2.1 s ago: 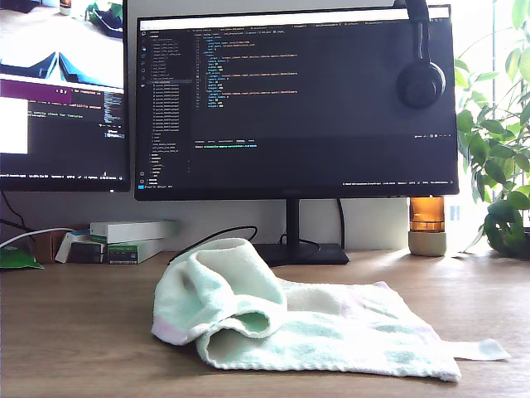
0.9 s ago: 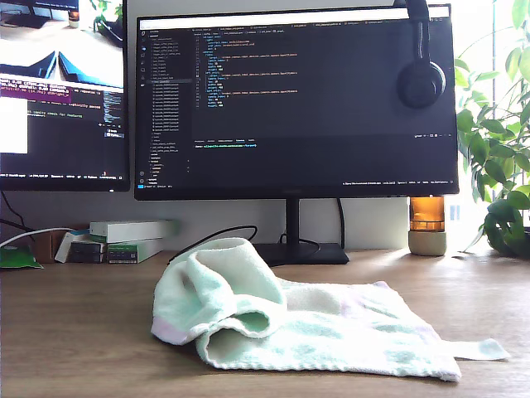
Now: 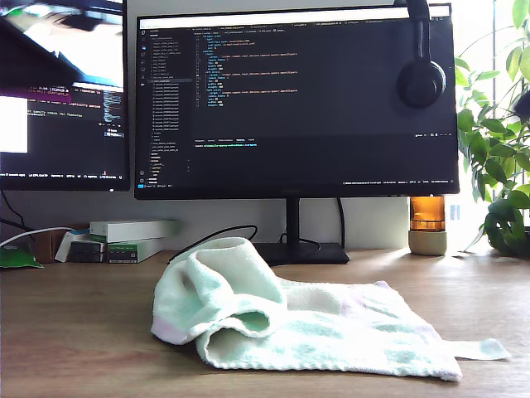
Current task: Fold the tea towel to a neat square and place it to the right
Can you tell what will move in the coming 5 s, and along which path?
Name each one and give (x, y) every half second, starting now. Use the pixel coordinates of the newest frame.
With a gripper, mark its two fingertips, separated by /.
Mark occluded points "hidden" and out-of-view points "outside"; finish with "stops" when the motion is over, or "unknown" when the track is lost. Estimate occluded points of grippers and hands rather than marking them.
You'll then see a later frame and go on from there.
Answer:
pale green and white tea towel: (296, 317) (296, 317) (296, 317) (296, 317) (296, 317) (296, 317) (294, 317) (286, 316) (274, 314) (260, 314) (237, 313)
left gripper: (78, 84)/(84, 76) (110, 149)/(116, 139) (134, 239)/(142, 220) (152, 342)/(163, 311) (180, 353)/(185, 324) (191, 356)/(195, 333) (171, 344)/(175, 336) (101, 337)/(107, 329) (38, 315)/(44, 306) (0, 329)/(5, 320) (0, 334)/(0, 327)
right gripper: (513, 108)/(517, 113) (489, 160)/(493, 166) (471, 190)/(477, 197) (467, 189)/(474, 197) (468, 190)/(475, 198) (469, 191)/(476, 199) (467, 191)/(474, 199) (446, 205)/(452, 213) (387, 280)/(395, 288) (380, 342)/(388, 348) (399, 331)/(407, 336)

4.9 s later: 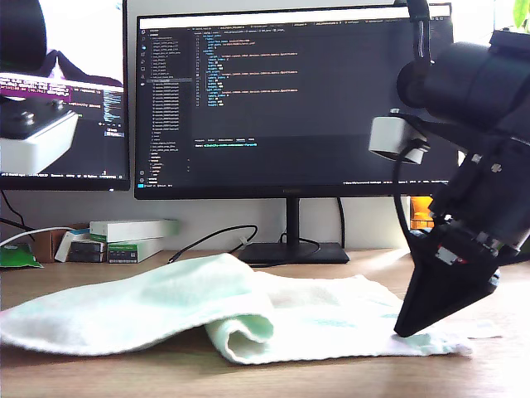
pale green and white tea towel: (242, 312) (220, 316) (214, 322) (223, 325) (222, 330) (220, 334) stops
left gripper: (0, 328)/(0, 321) (0, 355)/(0, 347) (0, 362)/(0, 354) (0, 351)/(0, 342) (0, 342)/(0, 334) (0, 333)/(0, 325) (0, 291)/(0, 285) (6, 258)/(8, 253) (16, 288)/(21, 284) (13, 293)/(18, 289) (18, 290)/(24, 286)
right gripper: (395, 331)/(403, 336) (415, 333)/(422, 336) (434, 336)/(442, 340) (459, 343)/(467, 347) (470, 346)/(482, 350) (481, 349)/(496, 354) (430, 322)/(439, 326) (333, 269)/(339, 274) (248, 220)/(254, 227) (151, 236)/(157, 242) (104, 247)/(108, 254)

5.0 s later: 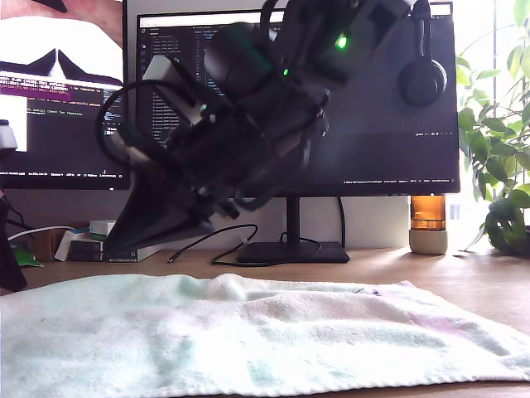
pale green and white tea towel: (219, 335) (219, 334) (225, 331) (231, 329) (228, 331) (226, 333) stops
left gripper: (18, 290)/(24, 286) (38, 274)/(43, 271) (69, 277)/(74, 273) (83, 279)/(88, 274) (78, 255)/(84, 250) (74, 230)/(79, 225) (59, 264)/(65, 260) (46, 289)/(52, 285) (60, 287)/(65, 283) (82, 295)/(88, 291) (105, 304)/(112, 300)
right gripper: (104, 247)/(108, 254) (72, 269)/(77, 276) (116, 305)/(122, 310) (164, 305)/(172, 311) (158, 306)/(166, 311) (153, 307)/(160, 312) (136, 282)/(142, 287) (127, 250)/(132, 255) (89, 236)/(94, 242) (109, 235)/(115, 242) (129, 235)/(135, 241)

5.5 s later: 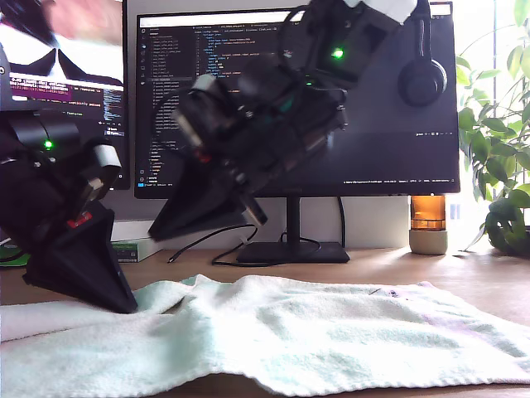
left gripper: (128, 313)/(135, 308) (122, 312)/(129, 307) (121, 308)/(128, 303) (107, 295)/(114, 291) (69, 299)/(73, 294) (31, 302)/(32, 298) (0, 307)/(2, 299) (0, 305)/(32, 294) (8, 280)/(58, 265) (35, 267)/(65, 250) (26, 281)/(52, 270)
right gripper: (149, 234)/(155, 240) (145, 271)/(152, 277) (145, 301)/(152, 306) (141, 306)/(148, 310) stops

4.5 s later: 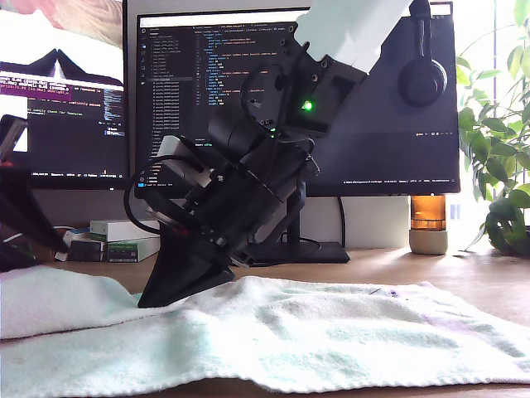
left gripper: (35, 267)/(65, 250) (26, 281)/(52, 270) (28, 298)/(39, 293) (38, 304)/(45, 300) (34, 304)/(40, 300) (32, 303)/(38, 299) (31, 286)/(37, 282) (9, 273)/(16, 269) (3, 277)/(7, 273) (1, 283)/(2, 280) (0, 284)/(0, 281)
right gripper: (138, 305)/(145, 309) (138, 305)/(145, 309) (138, 305)/(145, 309) (138, 305)/(145, 309) (132, 295)/(139, 300) (120, 268)/(126, 275) (150, 269)/(156, 275) (185, 296)/(192, 301) (193, 302)/(200, 307) (193, 302)/(201, 307) (191, 297)/(200, 301)

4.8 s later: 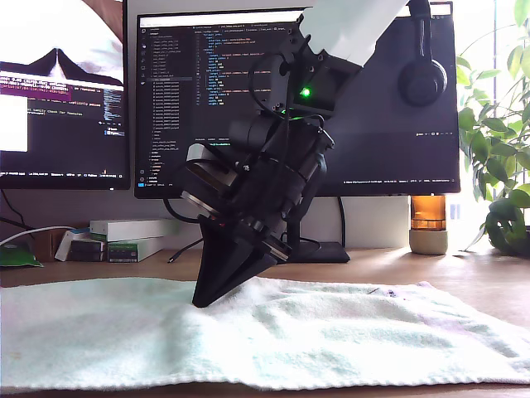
left gripper: (0, 286)/(0, 283) (0, 281)/(0, 278) (0, 274)/(0, 270) (6, 231)/(10, 225) (48, 205)/(55, 199) (89, 201)/(96, 195) (112, 196)/(118, 190) (120, 190)/(126, 185) (154, 199)/(160, 192) (197, 215)/(205, 207) (210, 213)/(219, 205)
right gripper: (193, 303)/(201, 307) (189, 287)/(197, 292) (187, 276)/(195, 281) (203, 282)/(210, 286) (258, 285)/(265, 288) (309, 249)/(316, 252) (347, 206)/(354, 210) (401, 235)/(410, 238) (428, 250)/(438, 253) (414, 245)/(429, 249) (397, 279)/(419, 284)

